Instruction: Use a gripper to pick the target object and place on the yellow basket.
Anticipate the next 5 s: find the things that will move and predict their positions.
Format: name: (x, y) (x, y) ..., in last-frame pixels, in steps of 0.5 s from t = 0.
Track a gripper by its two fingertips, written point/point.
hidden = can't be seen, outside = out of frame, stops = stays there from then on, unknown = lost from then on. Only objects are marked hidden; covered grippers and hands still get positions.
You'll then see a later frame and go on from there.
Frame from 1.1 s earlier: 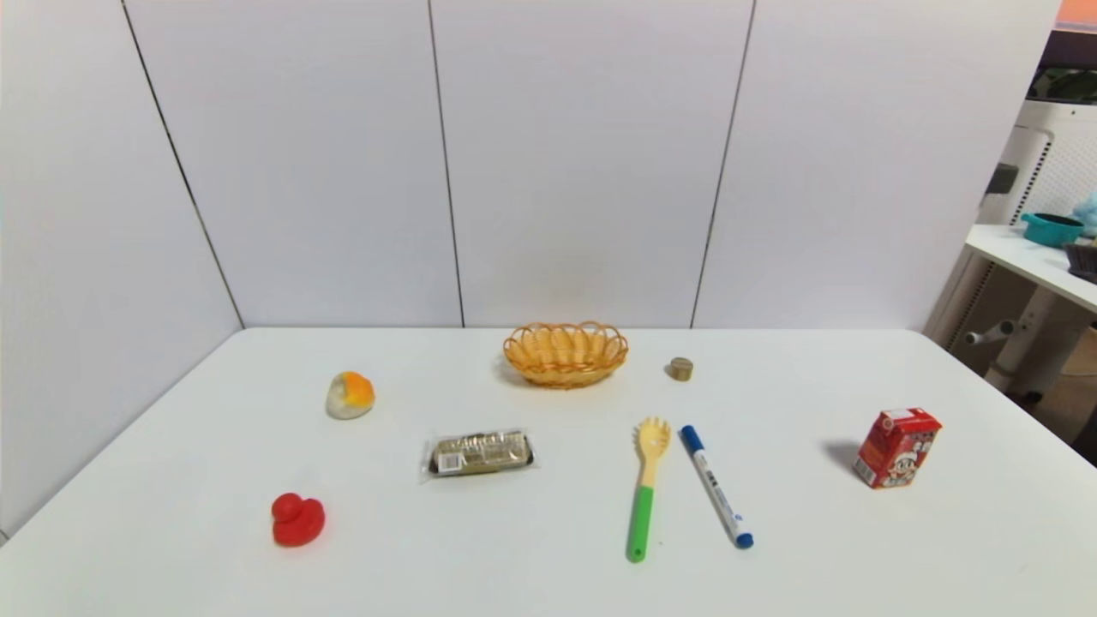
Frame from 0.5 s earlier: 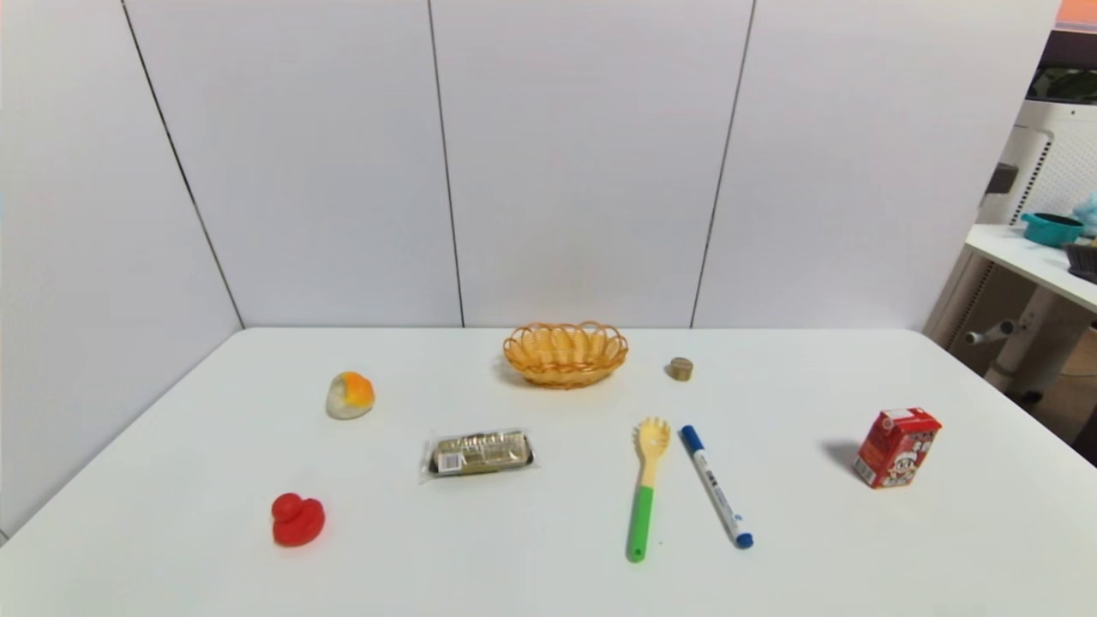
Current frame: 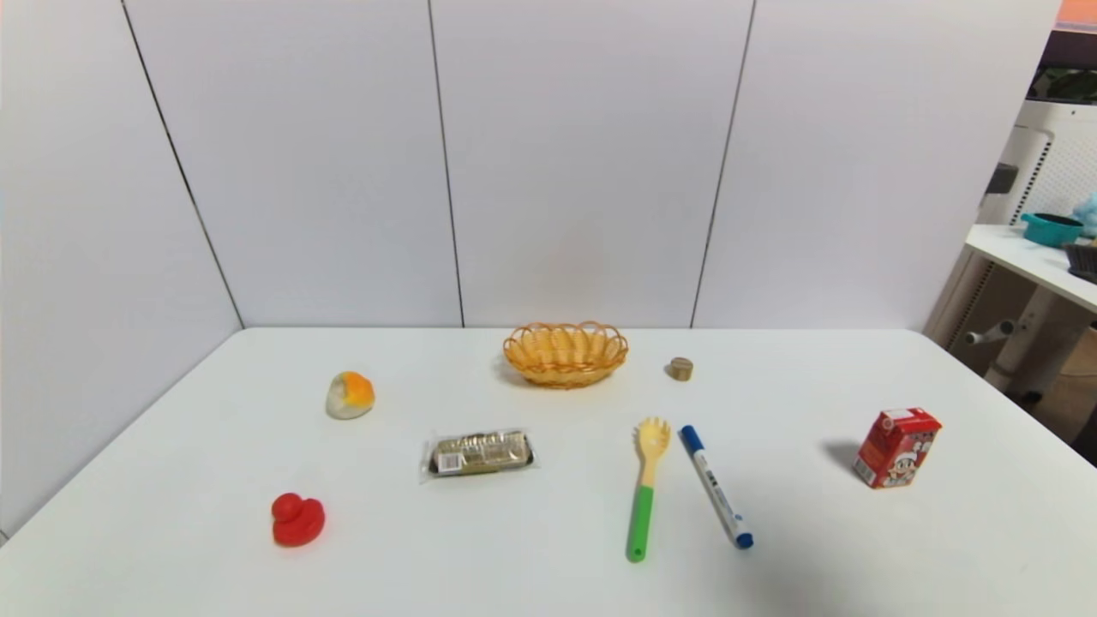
small brown cylinder: (680, 368) (680, 368) (680, 368) (680, 368) (680, 368) (680, 368) (680, 368) (680, 368) (687, 367) (642, 340) (590, 308)
robot's right gripper: outside (747, 54)/(826, 50) (640, 246)/(696, 234) (663, 326)/(714, 311) (667, 357)/(714, 338) (665, 371)/(711, 353) (664, 373)/(710, 355) (667, 374)/(706, 358) (682, 371)/(693, 366) (669, 343)/(680, 338) (584, 310)/(595, 303)

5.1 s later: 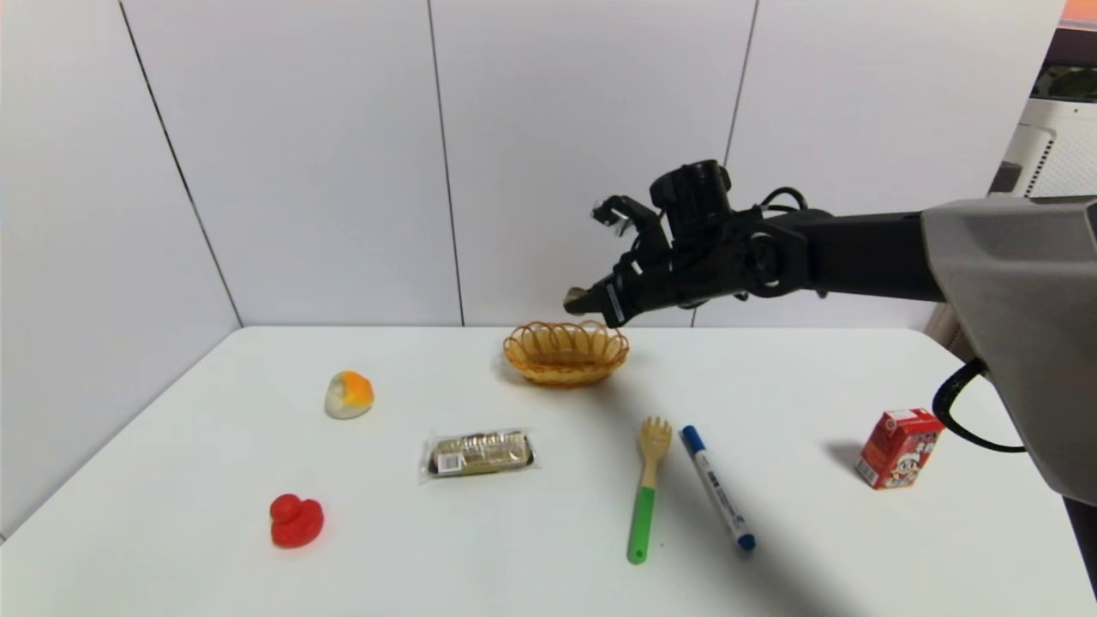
small brown cylinder: (576, 300) (564, 320) (553, 340) (543, 357) stops
robot's right gripper: (571, 307)/(581, 300) (561, 332)/(571, 325) (555, 346)/(580, 324) (577, 309)/(612, 283) (697, 234)/(745, 207) (931, 397)/(1024, 354) outside outside outside outside outside

